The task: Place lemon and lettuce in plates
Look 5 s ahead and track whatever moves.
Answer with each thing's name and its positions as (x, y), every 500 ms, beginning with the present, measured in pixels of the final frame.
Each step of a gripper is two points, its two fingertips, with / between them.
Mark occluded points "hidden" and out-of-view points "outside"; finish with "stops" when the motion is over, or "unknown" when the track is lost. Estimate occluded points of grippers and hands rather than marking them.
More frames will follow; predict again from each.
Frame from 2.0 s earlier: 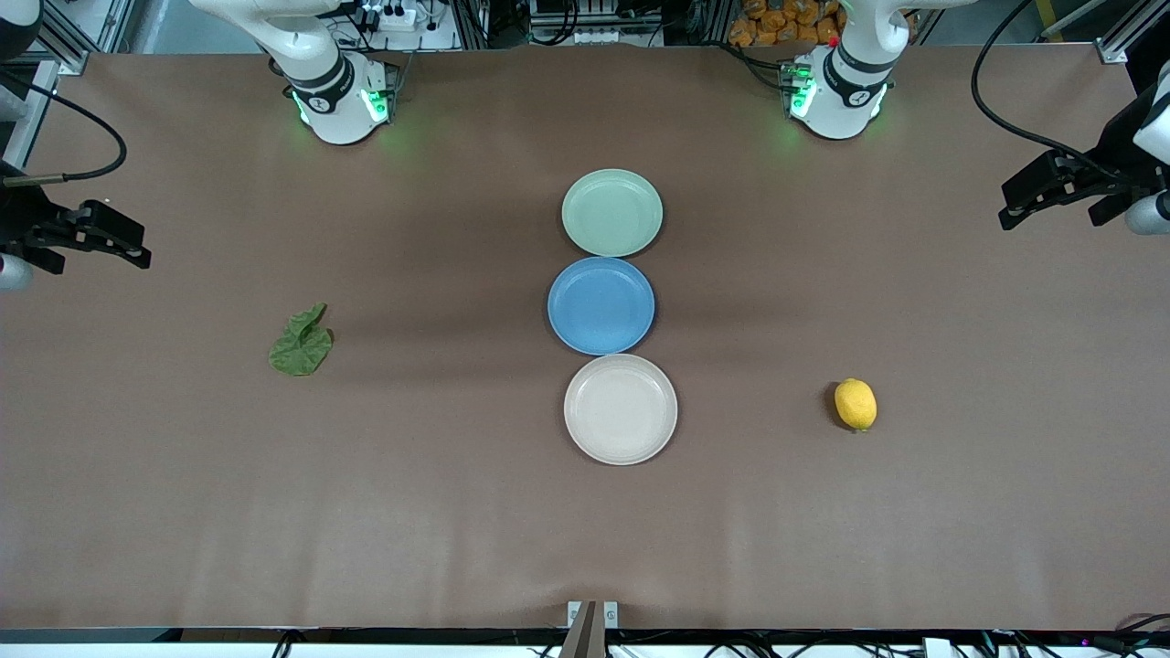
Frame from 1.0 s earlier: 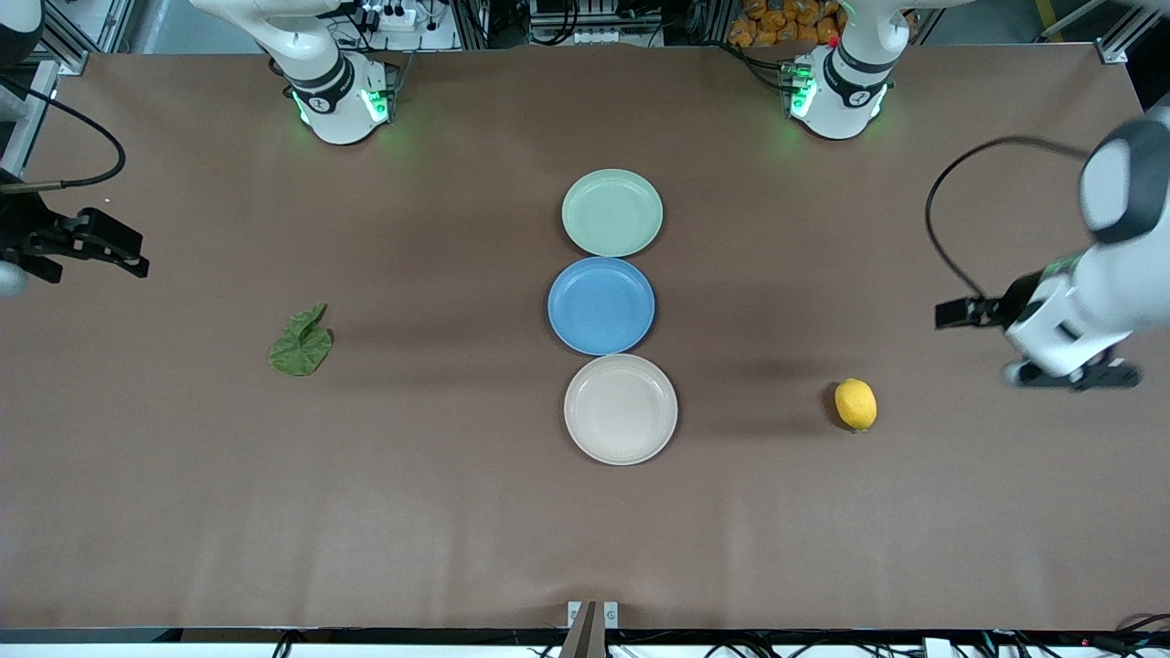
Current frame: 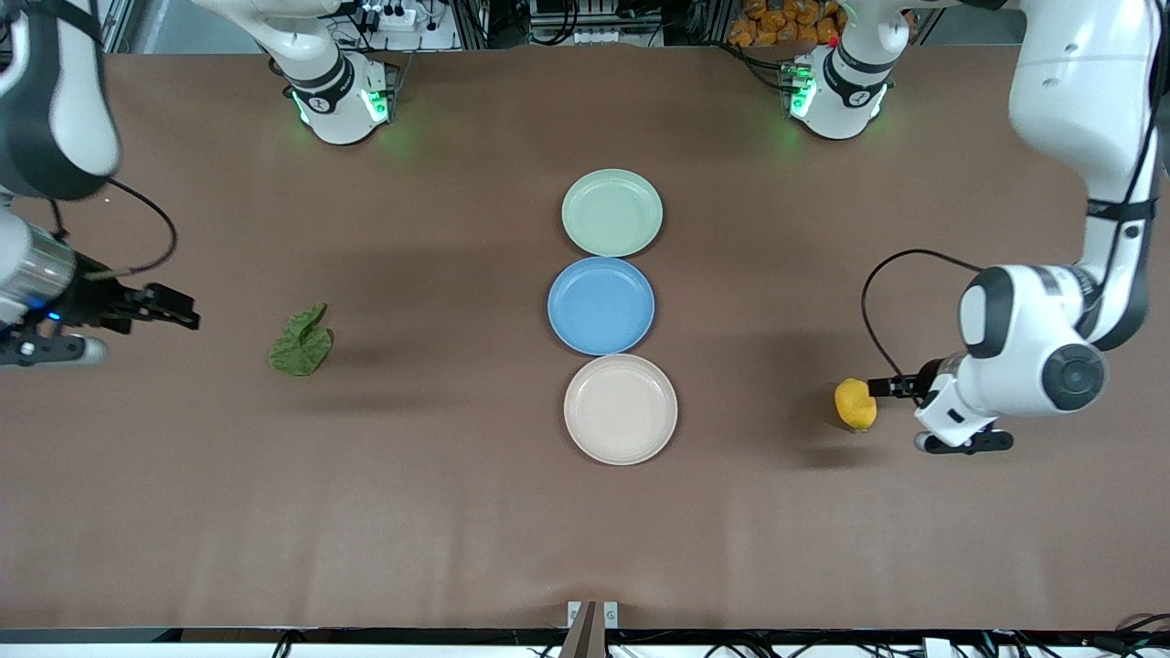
yellow lemon: (856, 404) (856, 404) (855, 404) (840, 408) (789, 405) (703, 395) (647, 388) stops
green lettuce leaf: (302, 342) (302, 342) (302, 342) (302, 342) (302, 342) (302, 342) (301, 341) (299, 340) (297, 340) (277, 339) (312, 325)
robot's left gripper: (874, 389)/(924, 386) (833, 398)/(881, 390) (830, 403)/(875, 394) (833, 404)/(865, 398) (771, 408)/(805, 401) (672, 386)/(706, 378) (622, 385)/(654, 377) (615, 397)/(658, 385) (650, 404)/(699, 387) (795, 390)/(850, 369) (912, 351)/(973, 336)
robot's right gripper: (134, 328)/(196, 324) (190, 343)/(244, 340) (227, 346)/(277, 343) (266, 355)/(313, 351) (275, 358)/(321, 354) (280, 356)/(324, 352) (284, 357)/(317, 354) (295, 358)/(296, 358) (294, 353)/(295, 353) (274, 351)/(275, 351) (282, 351)/(283, 351)

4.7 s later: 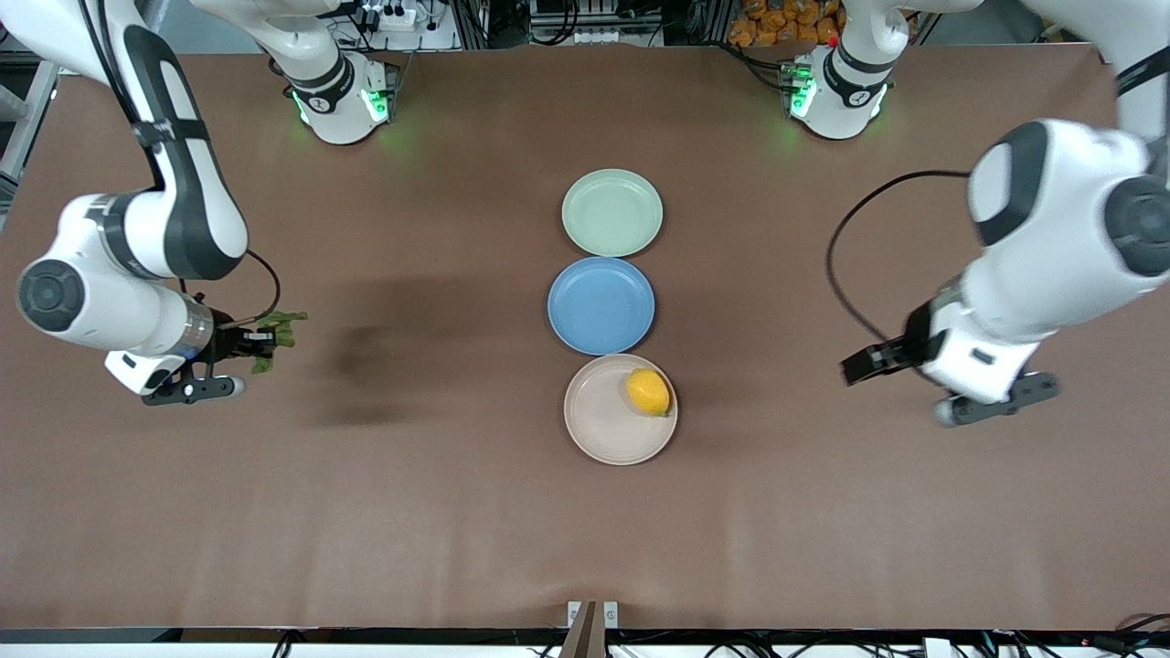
green lettuce leaf: (267, 338) (344, 316) (423, 291) (522, 227) (583, 193) (601, 201) (605, 212) (604, 220) stops
robot's left gripper: (850, 377)/(908, 360) (956, 345)/(1018, 332) (983, 297)/(1050, 286) (953, 250)/(1024, 241) (963, 249)/(1034, 239) (970, 251)/(1040, 240) (980, 255)/(1054, 243) (997, 244)/(1079, 240) stops
robot's right gripper: (266, 352)/(266, 351) (318, 349)/(319, 348) (423, 309)/(425, 309) (525, 236)/(526, 236) (577, 201)/(578, 201) (594, 209)/(595, 209) (604, 218)/(605, 218) (593, 218)/(624, 219) (566, 230)/(614, 232) (491, 262)/(543, 262) (401, 315)/(456, 311)

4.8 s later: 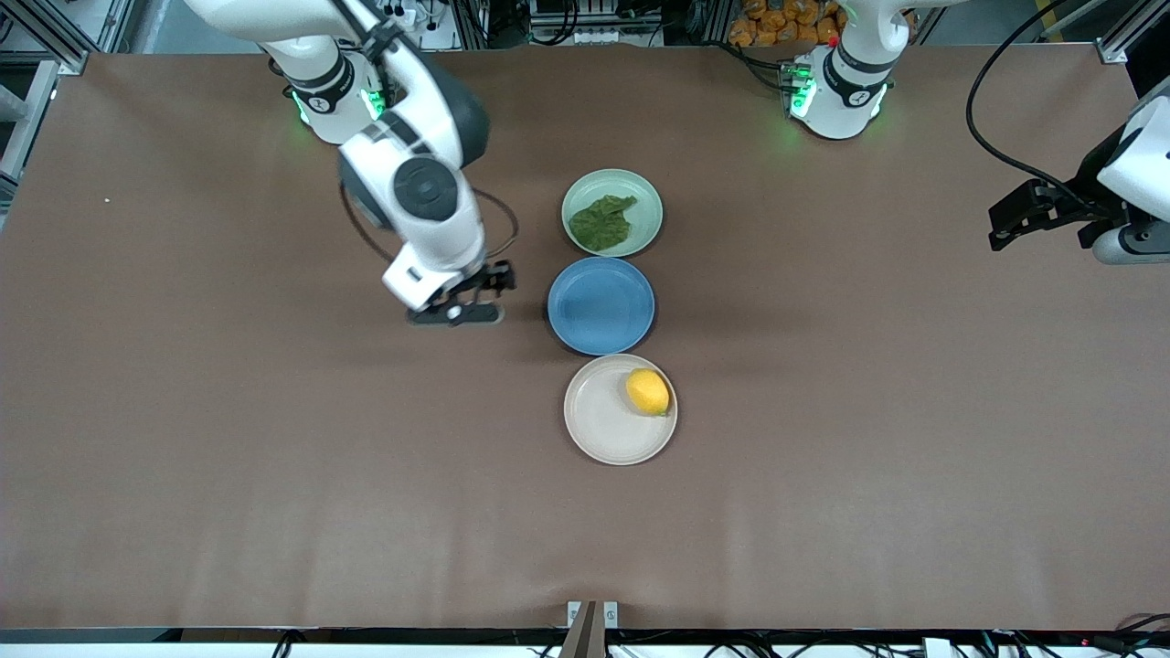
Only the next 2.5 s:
robot's right gripper: (439, 294)/(494, 293) (314, 338)/(372, 330) (195, 354)/(259, 348) (127, 301)/(197, 298) (63, 272)/(142, 271) (41, 250)/(118, 251)

